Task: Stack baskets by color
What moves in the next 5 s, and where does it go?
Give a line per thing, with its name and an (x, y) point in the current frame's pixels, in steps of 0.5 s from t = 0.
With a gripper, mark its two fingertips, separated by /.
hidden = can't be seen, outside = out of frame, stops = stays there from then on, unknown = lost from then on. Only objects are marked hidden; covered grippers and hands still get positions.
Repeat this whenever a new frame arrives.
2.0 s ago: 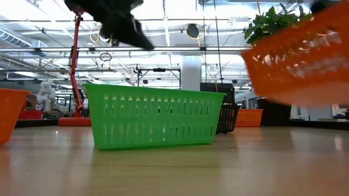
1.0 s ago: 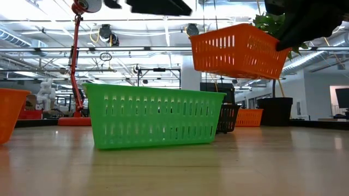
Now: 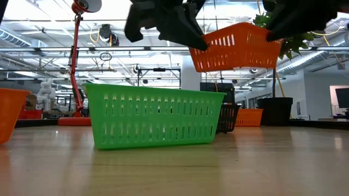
orange plastic basket: (237, 48) (225, 54) (213, 60) (205, 65) (211, 67) (217, 70) (223, 74) (229, 79) (235, 85) (237, 93) (240, 105)
robot's left gripper: (205, 49)/(205, 49) (199, 58)/(199, 58) (198, 59)/(198, 60) (200, 56)/(200, 57) (204, 53)/(204, 54) (203, 41)/(204, 45) (155, 49)/(156, 50) (152, 58)/(153, 58) stops
robot's right gripper: (266, 40)/(260, 38) (230, 18)/(231, 19) (209, 58)/(211, 55) (209, 64)/(209, 64) (209, 65)/(209, 64) (217, 70)/(217, 70) (229, 66)/(229, 66) (234, 76)/(234, 76) (242, 83)/(241, 83) (243, 91)/(243, 91) (243, 101)/(243, 101)

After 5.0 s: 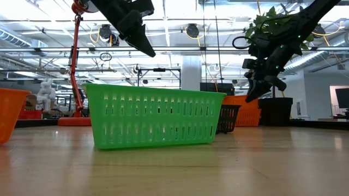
orange plastic basket: (240, 105) (240, 106) (242, 111) (242, 116) stops
green plastic basket: (154, 117) (154, 117) (154, 117) (154, 117) (154, 117) (154, 117) (154, 117) (154, 117) (152, 117) (148, 117) (143, 117)
robot's left gripper: (154, 56)/(154, 56) (154, 56)/(154, 56) (154, 56)/(154, 56) (158, 52)/(158, 51) (158, 42)/(156, 41) (143, 16)/(141, 11) (148, 22)/(144, 14) (166, 86)/(164, 82) (152, 113)/(152, 113) (150, 102)/(149, 103) (151, 101)/(151, 101)
robot's right gripper: (243, 101)/(243, 101) (244, 102)/(244, 102) (246, 103)/(244, 102) (241, 84)/(240, 82) (245, 52)/(241, 55) (262, 37)/(254, 43) (268, 24)/(259, 35) (280, 31)/(269, 40) (277, 32)/(266, 41) stops

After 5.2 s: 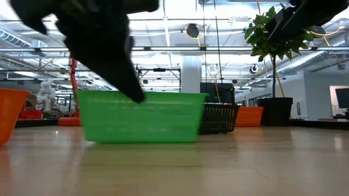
green plastic basket: (142, 117) (122, 69) (125, 35) (130, 26) (130, 28) (134, 47) (133, 71) (130, 88) (129, 97) (128, 103) (129, 110)
robot's left gripper: (143, 100)/(142, 100) (120, 34)/(120, 34) (122, 18)/(122, 18) (128, 4)/(128, 5) (126, 15)/(126, 16) (131, 36)/(131, 36) (131, 66)/(131, 67) (128, 75)/(128, 75) (127, 91)/(127, 91) stops
robot's right gripper: (279, 35)/(268, 44) (282, 40)/(270, 48) (282, 41)/(270, 48) (281, 41)/(270, 48) (279, 41)/(269, 49) (290, 37)/(277, 46) (292, 40)/(277, 46) (277, 44)/(266, 47) (268, 48)/(260, 50) (268, 48)/(259, 50) (267, 45)/(258, 48)

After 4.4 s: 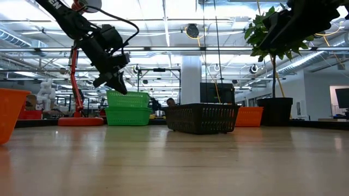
green plastic basket: (128, 101) (129, 109) (129, 114) stops
black plastic basket: (202, 118) (202, 118) (202, 118) (202, 118) (202, 118) (202, 118) (202, 118) (203, 118) (207, 117) (206, 107) (209, 110)
robot's left gripper: (126, 93)/(126, 93) (126, 92)/(126, 93) (128, 89)/(127, 91) (144, 77)/(143, 79) (151, 71)/(149, 73) stops
robot's right gripper: (268, 48)/(259, 50) (267, 46)/(258, 48) (266, 45)/(258, 48) (240, 62)/(236, 63) (222, 99)/(216, 99) (220, 101)/(216, 101) (219, 101)/(215, 101) (223, 108)/(219, 107) (223, 110)/(222, 110) (223, 95)/(222, 95) (229, 102)/(228, 102)

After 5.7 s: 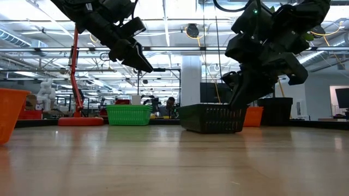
black plastic basket: (213, 118) (210, 94) (206, 69) (203, 59) (202, 71) (200, 89) (201, 96) (203, 108) (203, 115) stops
robot's left gripper: (152, 70)/(151, 71) (152, 70)/(151, 71) (152, 70)/(151, 71) (152, 70)/(151, 71) (152, 70)/(151, 71) (152, 70)/(151, 71) (152, 70)/(151, 71) (152, 70)/(151, 71) (153, 69)/(151, 71) (143, 75)/(138, 76) (72, 72)/(52, 69)
robot's right gripper: (228, 110)/(227, 110) (223, 85)/(222, 85) (216, 57)/(216, 57) (211, 50)/(211, 50) (208, 63)/(207, 62) (204, 80)/(204, 80) (204, 89)/(204, 89) (205, 93)/(205, 92) (205, 89)/(204, 88) (218, 72)/(216, 74) (235, 69)/(231, 73)

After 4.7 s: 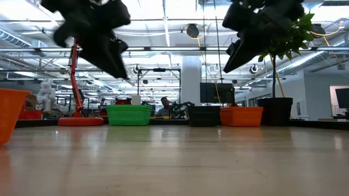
orange plastic basket: (2, 116) (2, 116) (7, 115) (18, 112) (29, 110) (64, 96) (115, 74) (143, 84) (154, 89) (154, 93) (152, 96)
robot's left gripper: (127, 78)/(120, 78) (5, 67)/outside outside outside outside (29, 87)/(28, 87) (107, 42)/(106, 42) (135, 69)/(135, 69) (142, 68)/(142, 68) (146, 65)/(145, 66) (151, 50)/(148, 53)
robot's right gripper: (227, 70)/(223, 73) (230, 40)/(227, 48) (261, 14)/(253, 27) (252, 10)/(245, 23) (239, 4)/(234, 15) outside/(197, 8) (146, 5)/(151, 12) (150, 33)/(156, 37) (161, 66)/(166, 67) (163, 72)/(164, 72) (181, 83)/(181, 83)

